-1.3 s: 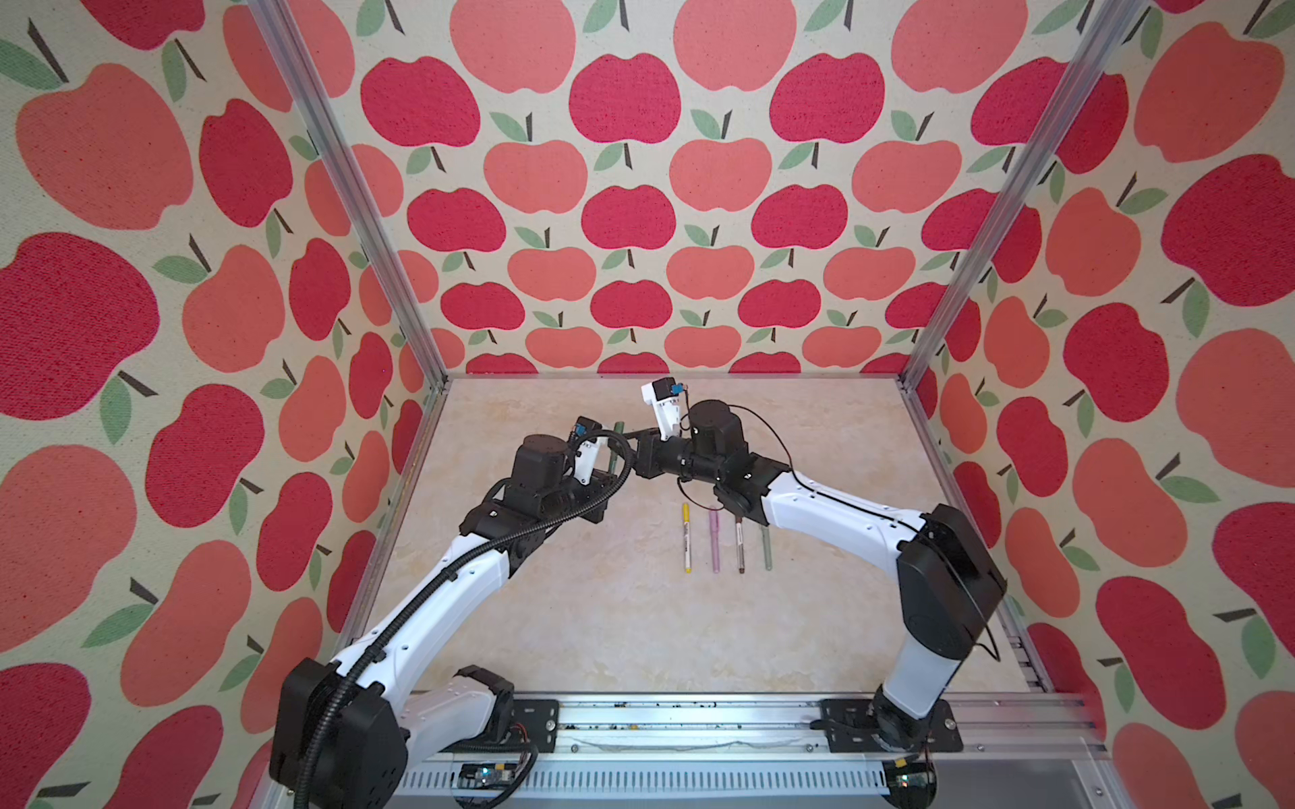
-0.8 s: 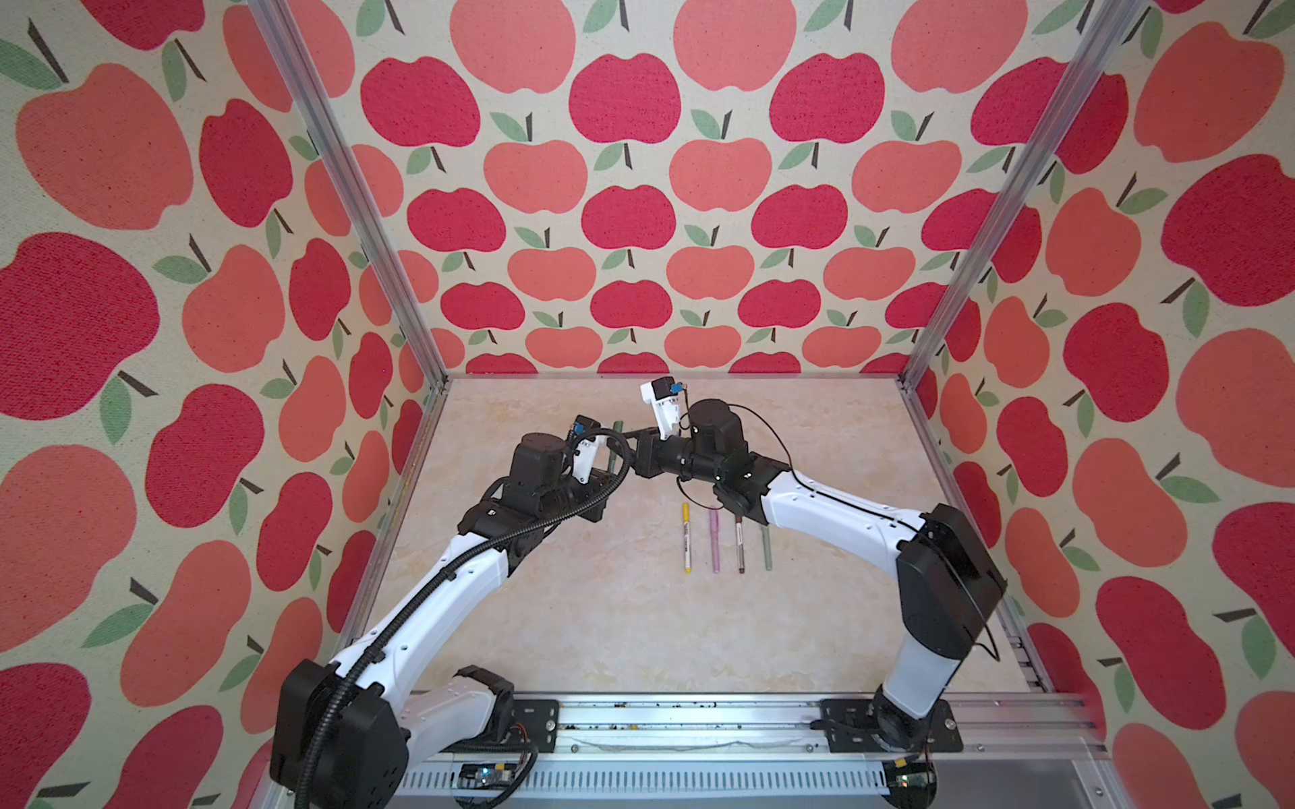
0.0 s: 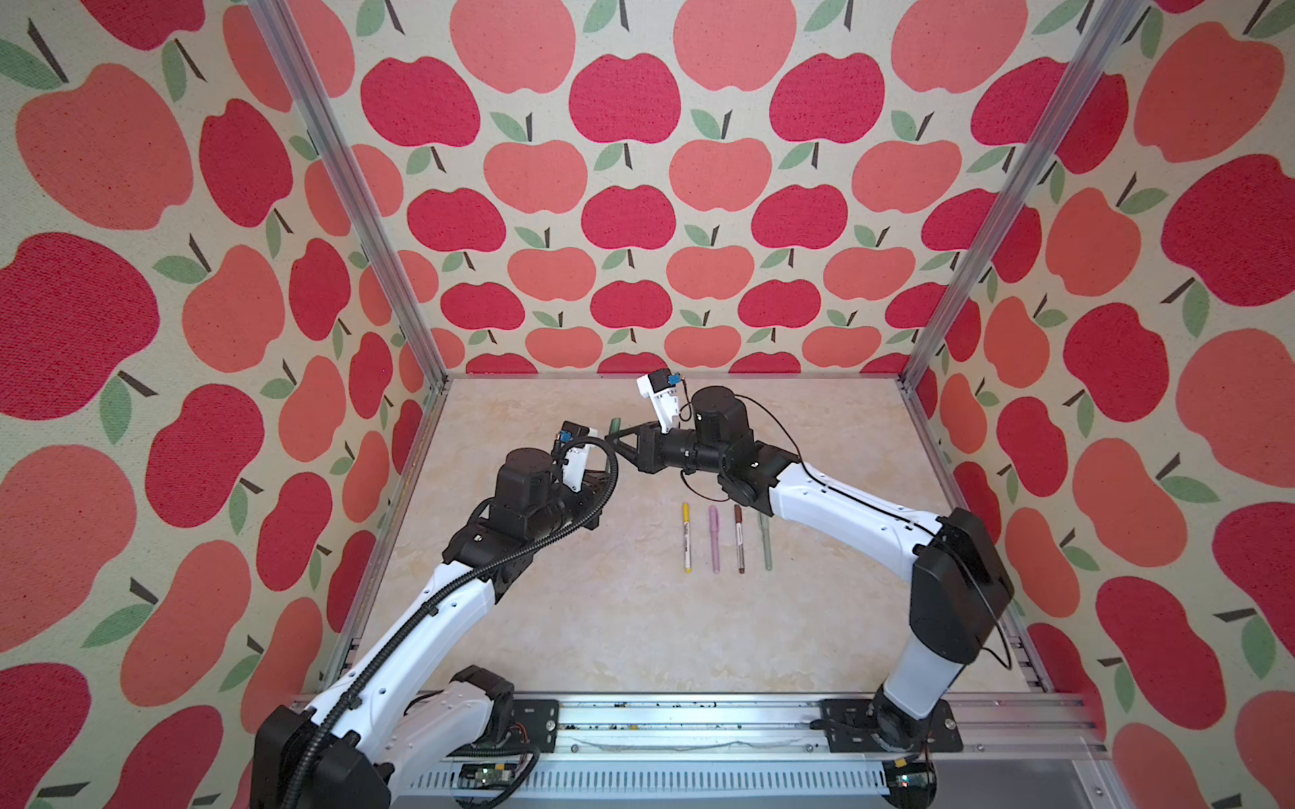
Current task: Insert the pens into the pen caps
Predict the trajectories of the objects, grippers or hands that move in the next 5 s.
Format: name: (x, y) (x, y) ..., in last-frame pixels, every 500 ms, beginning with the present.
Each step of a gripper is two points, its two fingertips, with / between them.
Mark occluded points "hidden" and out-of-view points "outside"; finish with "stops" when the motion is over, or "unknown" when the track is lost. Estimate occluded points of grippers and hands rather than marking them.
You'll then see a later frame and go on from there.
dark green pen: (611, 457) (607, 456) (608, 460) (620, 484) (633, 518) hidden (656, 534) stops
left gripper: (605, 475)/(613, 477) (601, 476)/(611, 477) (604, 480)/(614, 480) (615, 502)/(625, 502) (633, 535)/(643, 535) (646, 547)/(657, 547) (652, 550)/(662, 550) (652, 552)/(662, 552) (650, 554)/(662, 554) (648, 554)/(663, 554) (624, 524)/(639, 526)
right gripper: (605, 435)/(607, 443) (612, 450)/(613, 458) (627, 455)/(627, 461) (656, 452)/(656, 458) (695, 456)/(695, 462) (714, 459)/(714, 466) (724, 461)/(724, 467) (728, 459)/(728, 467) (728, 459)/(728, 465) (732, 456)/(732, 464) (744, 451)/(744, 459)

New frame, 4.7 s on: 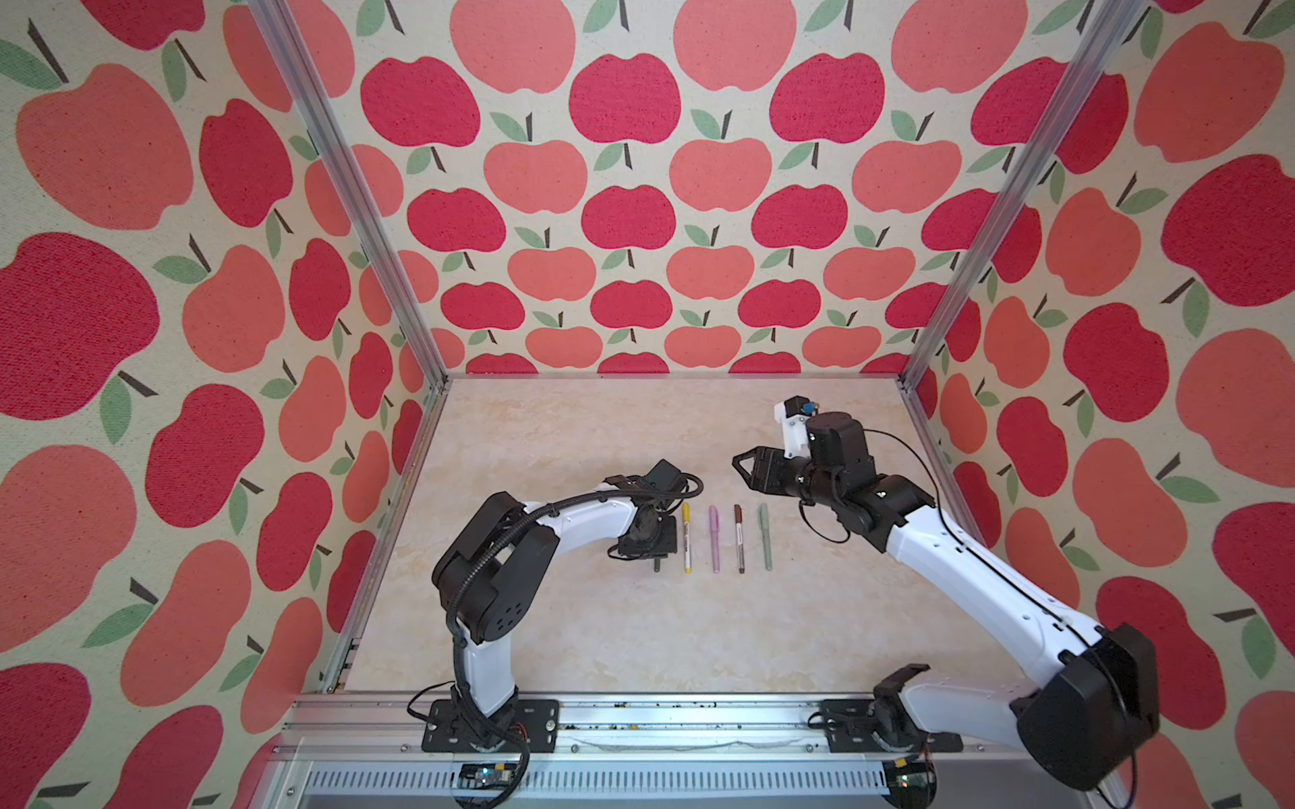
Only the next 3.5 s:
left gripper: (647, 554)/(664, 554) (608, 504)/(623, 507) (568, 453)/(583, 460) (511, 469)/(526, 485) (496, 489)/(512, 513) (511, 489)/(524, 515) (526, 489)/(536, 518) (526, 489)/(536, 518)
right gripper: (732, 457)/(732, 465) (752, 447)/(751, 455) (771, 437)/(769, 445) (823, 471)/(819, 485) (845, 496)/(838, 515) (835, 488)/(828, 511) (827, 481)/(821, 510) (826, 481)/(820, 510)

